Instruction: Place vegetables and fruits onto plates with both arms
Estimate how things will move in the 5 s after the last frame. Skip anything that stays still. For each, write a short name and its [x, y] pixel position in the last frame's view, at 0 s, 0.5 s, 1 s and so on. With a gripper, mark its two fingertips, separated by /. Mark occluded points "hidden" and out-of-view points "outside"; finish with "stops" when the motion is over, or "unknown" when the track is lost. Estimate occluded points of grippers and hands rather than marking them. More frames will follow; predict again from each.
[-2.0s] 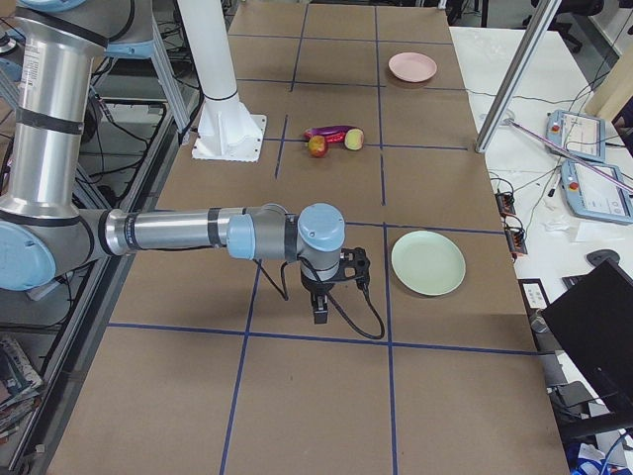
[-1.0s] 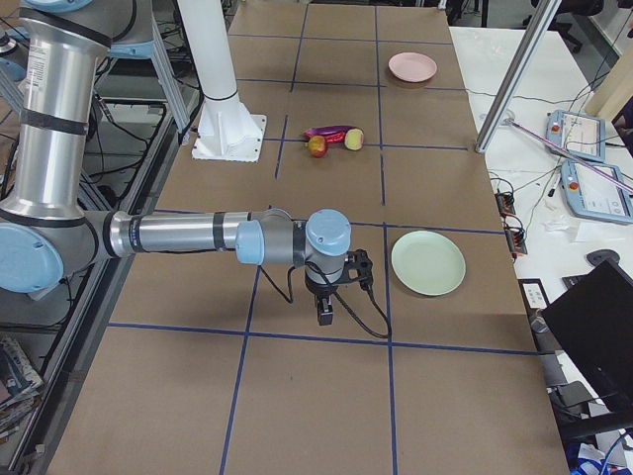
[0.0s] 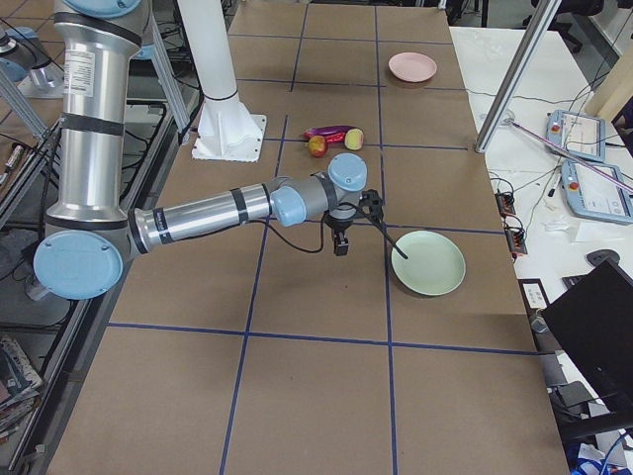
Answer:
red-yellow pomegranate: [318, 146] [318, 146] [318, 146] [318, 146] [320, 146] [327, 149] [377, 189] [411, 221] [414, 239] [418, 256] [436, 253]
robot's right gripper: [332, 223]/[337, 251] [336, 161]/[336, 183] [333, 131]/[331, 149] [324, 133]/[323, 150] [321, 140]/[320, 156] [329, 141]/[329, 154] [381, 167]/[381, 183] [421, 224]/[423, 243] [425, 247]/[427, 266] [423, 230]/[425, 252] [401, 169]/[398, 190]

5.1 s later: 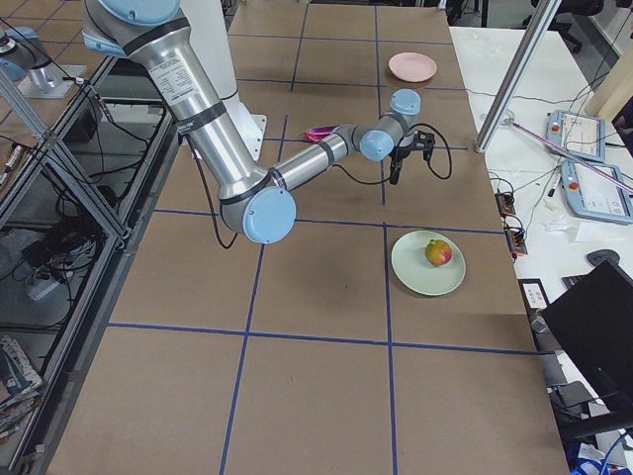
red-yellow pomegranate: [438, 252] [446, 265] [426, 245] stops
yellow peach: hidden [354, 140] [354, 140] [354, 140] [354, 140] [354, 139] [355, 139] [373, 161] [400, 195] [427, 229] [438, 261]
robot's left gripper: outside outside outside outside outside/[333, 1] [341, 1]/[337, 6] [345, 9]/[342, 14] [347, 31]/[344, 36] [342, 61]/[339, 67] [340, 87]/[338, 96] [339, 96]/[337, 106]
robot's right gripper: [397, 163]/[394, 184] [374, 133]/[366, 151] [364, 129]/[356, 143] [361, 128]/[354, 141] [363, 123]/[356, 137] [359, 129]/[352, 142] [356, 135]/[350, 145] [370, 131]/[364, 143] [399, 159]/[396, 175] [426, 219]/[429, 239] [436, 256]/[439, 277]

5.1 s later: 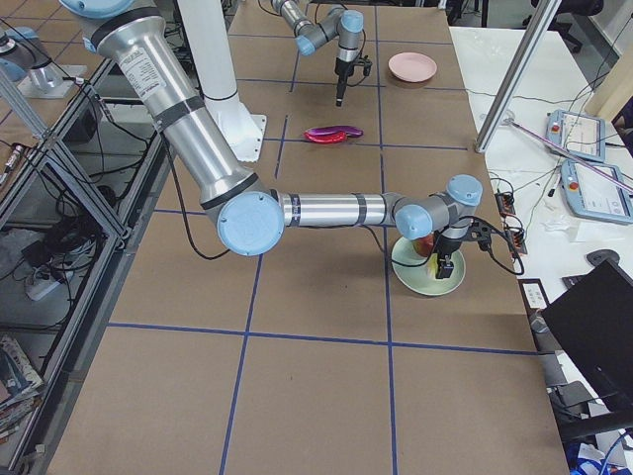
purple eggplant: [333, 132] [333, 132] [333, 132] [335, 130] [350, 115] [366, 101] [400, 72] [404, 66] stops
robot's left gripper: [339, 97]/[337, 107] [337, 103]/[335, 113] [336, 116]/[335, 128] [334, 122]/[332, 132] [330, 128]/[328, 134] [354, 109]/[354, 113] [396, 72]/[398, 76] [404, 59]/[406, 63] [400, 60]/[402, 64] stops
robot's right gripper: [435, 257]/[439, 277] [434, 253]/[438, 273] [441, 232]/[446, 258] [440, 225]/[445, 251] [441, 218]/[444, 246] [418, 199]/[419, 228] [379, 202]/[378, 231] [370, 197]/[368, 225] [365, 185]/[362, 212] stops

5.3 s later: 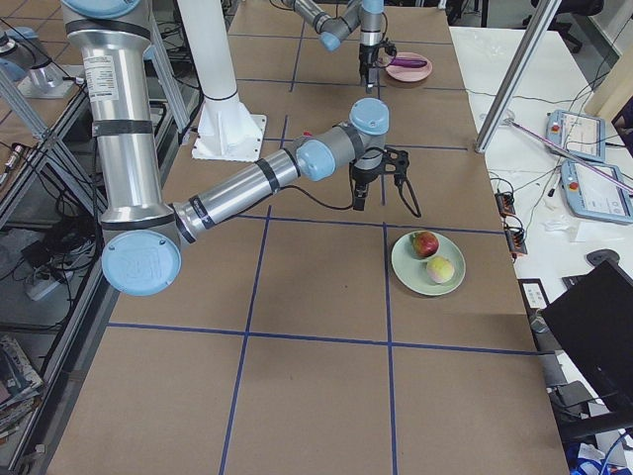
red chili pepper: [325, 138] [325, 138] [331, 132] [341, 122] [357, 107] [394, 73] [405, 67] [409, 70] stops
robot's left gripper: [364, 86]/[369, 92] [334, 122]/[337, 131] [334, 133]/[337, 143] [340, 135]/[342, 140] [371, 102]/[373, 105] [406, 66]/[410, 69] [414, 57]/[417, 61] [411, 53]/[420, 61] [398, 39]/[405, 45] [373, 20]/[375, 25] outside/[355, 4]
robot's right gripper: [364, 182]/[359, 208] [361, 189]/[355, 215] [360, 192]/[355, 219] [360, 196]/[354, 222] [360, 197]/[354, 223] [360, 196]/[354, 222] [360, 192]/[354, 218] [358, 190]/[352, 217] [351, 213]/[348, 241] [332, 263]/[333, 296] [311, 277]/[312, 312]

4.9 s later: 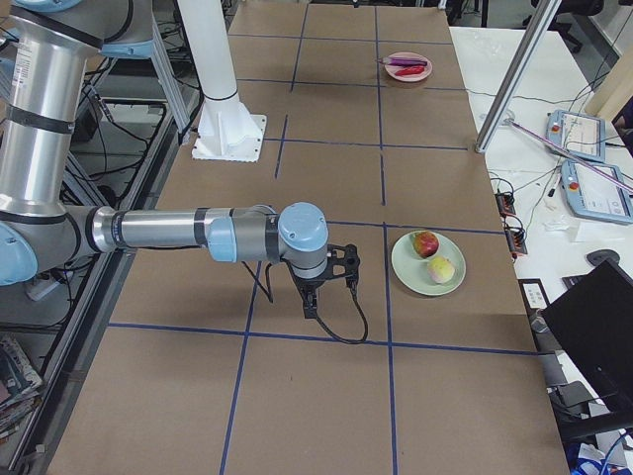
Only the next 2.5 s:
robot's left gripper: [358, 3]/[356, 9] outside outside outside stops

